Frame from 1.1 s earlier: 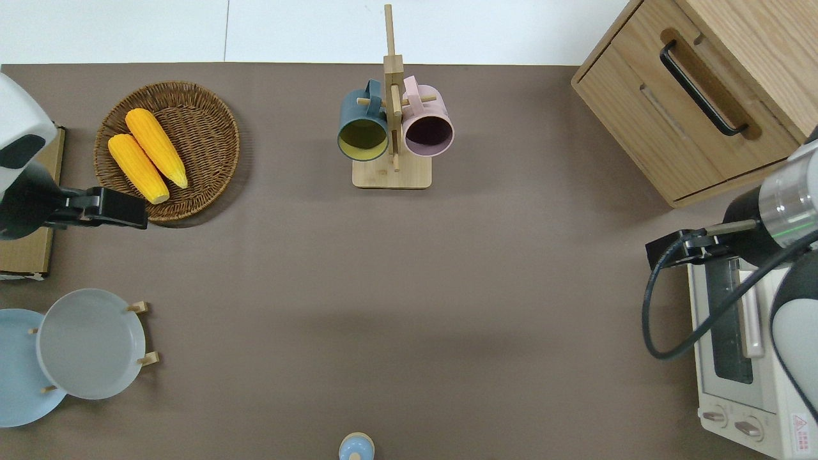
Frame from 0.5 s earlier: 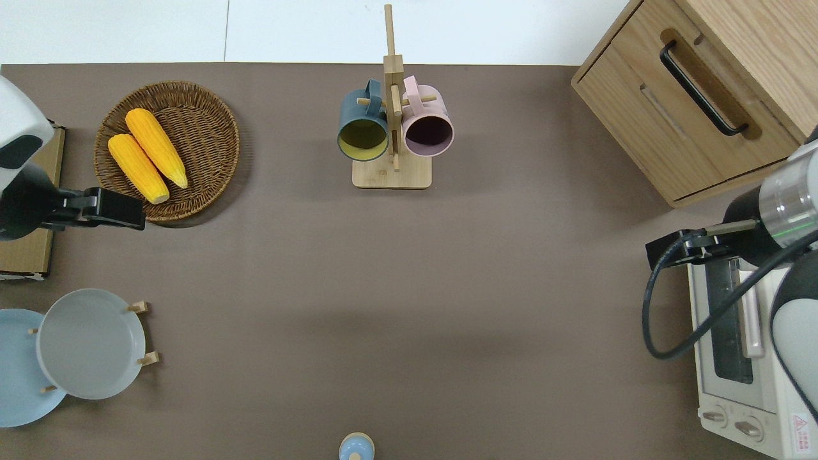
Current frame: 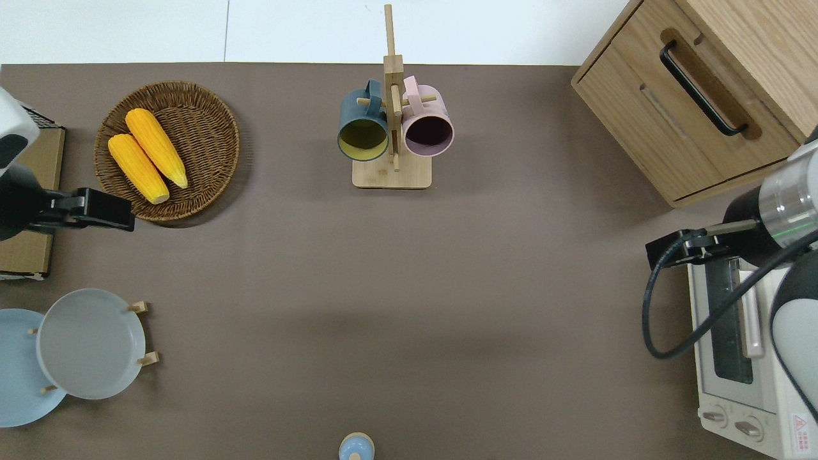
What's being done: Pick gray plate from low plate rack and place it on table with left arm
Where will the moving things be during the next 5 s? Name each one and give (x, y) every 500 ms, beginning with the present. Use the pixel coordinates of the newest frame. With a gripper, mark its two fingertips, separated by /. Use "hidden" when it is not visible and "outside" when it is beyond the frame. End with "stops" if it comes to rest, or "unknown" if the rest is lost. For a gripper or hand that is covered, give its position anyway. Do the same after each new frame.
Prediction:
gray plate: (91, 344) (91, 344) (91, 344) (91, 344) (91, 344) (91, 344) (91, 344) (91, 343) (91, 341) (78, 341) (61, 343)
robot's left gripper: (128, 223)/(54, 227) (78, 229)/(4, 241) (56, 255)/outside (54, 281)/outside (63, 307)/(1, 323) (61, 326)/outside (71, 332)/(13, 344) (67, 338)/(36, 344) (61, 339)/(50, 341) (45, 336)/(34, 339) (21, 338)/(9, 340)

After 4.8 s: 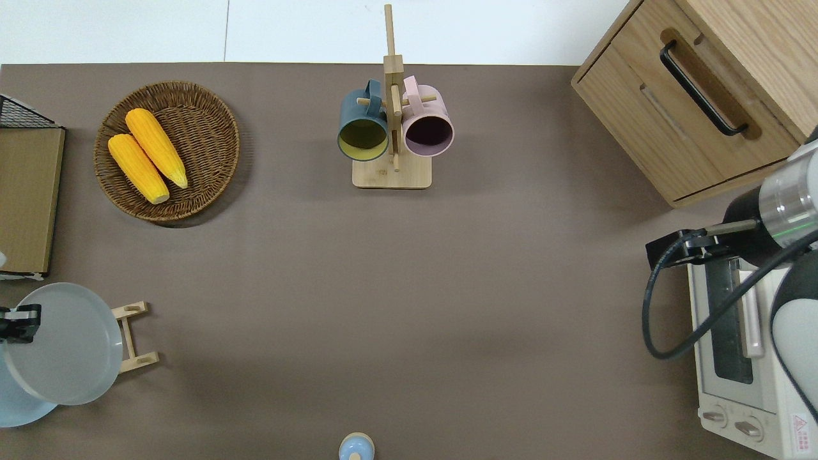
gray plate: (64, 344) (73, 339) (142, 322) (201, 311) (227, 312) (241, 319) (251, 321) (258, 322) stops
robot's left gripper: (28, 338)/(17, 340) (31, 334)/(19, 336) (109, 313)/(99, 314) (173, 296)/(166, 296) (201, 297)/(195, 296) (215, 306)/(210, 305) (227, 309)/(221, 307) (224, 310)/(201, 305) (189, 300)/(161, 294) (132, 279)/(82, 276) (87, 259)/(16, 256)

